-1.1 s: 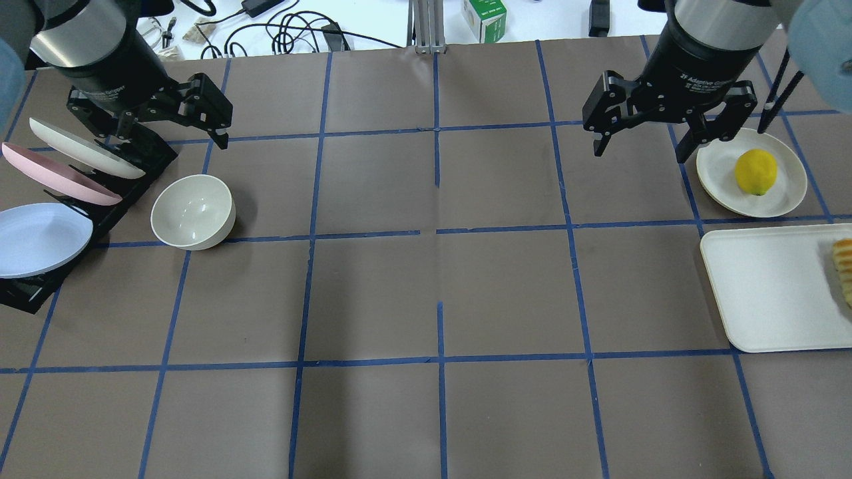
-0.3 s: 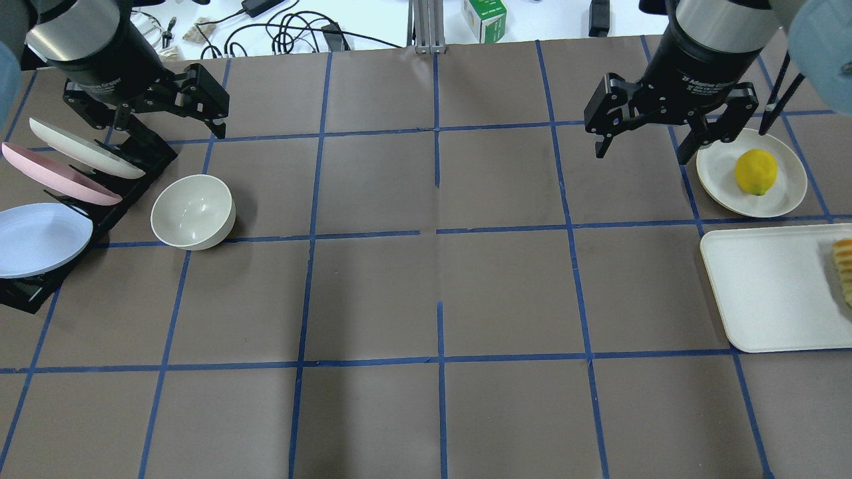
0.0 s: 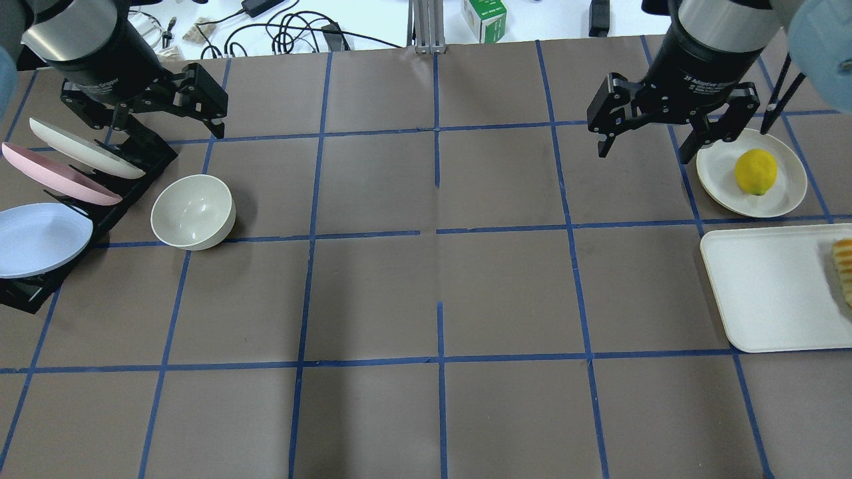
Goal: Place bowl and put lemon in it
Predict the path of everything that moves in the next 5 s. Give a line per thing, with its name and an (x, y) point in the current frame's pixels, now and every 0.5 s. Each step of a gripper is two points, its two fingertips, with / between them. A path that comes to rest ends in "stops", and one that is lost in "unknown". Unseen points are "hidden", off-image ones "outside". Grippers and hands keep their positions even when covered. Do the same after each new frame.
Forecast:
white bowl: (193, 213) (193, 213) (193, 213) (193, 213) (193, 213) (194, 213) (194, 213) (197, 210) (245, 202) (349, 207) (403, 210)
yellow lemon: (755, 172) (755, 172) (755, 172) (755, 172) (755, 172) (755, 172) (755, 172) (755, 172) (758, 173) (762, 166) (716, 158)
robot's left gripper: (150, 139)/(219, 132) (114, 161)/(179, 154) (114, 196)/(169, 191) (137, 200)/(185, 197) (139, 216)/(183, 217) (138, 221)/(180, 220) (152, 222)/(178, 222) (166, 216)/(166, 216) (207, 203)/(207, 203) (319, 209)/(319, 209) (383, 225)/(383, 225)
robot's right gripper: (603, 152)/(678, 159) (646, 146)/(720, 154) (730, 137)/(800, 139) (754, 134)/(815, 132) (753, 146)/(808, 143) (746, 157)/(797, 154) (736, 160)/(784, 160) (733, 164)/(780, 164) (739, 170)/(772, 169) (751, 162)/(783, 163) (703, 148)/(738, 151)

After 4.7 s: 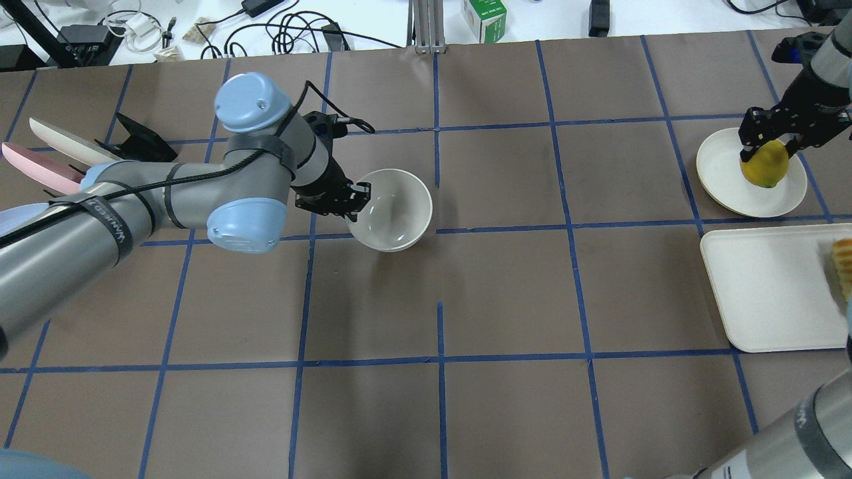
white bowl: (389, 210) (411, 210) (431, 210) stops
yellow lemon: (764, 162) (690, 156) (616, 151) (543, 161) (479, 177) (436, 196) (429, 211) (431, 219) stops
robot's left gripper: (350, 216)/(350, 216) (391, 226)/(391, 226) (394, 212)/(399, 211) (347, 187)/(392, 179) (237, 180)/(294, 180) (175, 173)/(241, 170) (175, 159)/(241, 153) stops
robot's right gripper: (745, 158)/(778, 159) (673, 144)/(709, 148) (596, 147)/(632, 152) (524, 154)/(559, 160) (457, 171)/(489, 176) (419, 194)/(449, 196) (415, 207)/(445, 209) (417, 214)/(447, 215) (411, 210)/(455, 213) (433, 170)/(484, 175) (536, 141)/(598, 145)

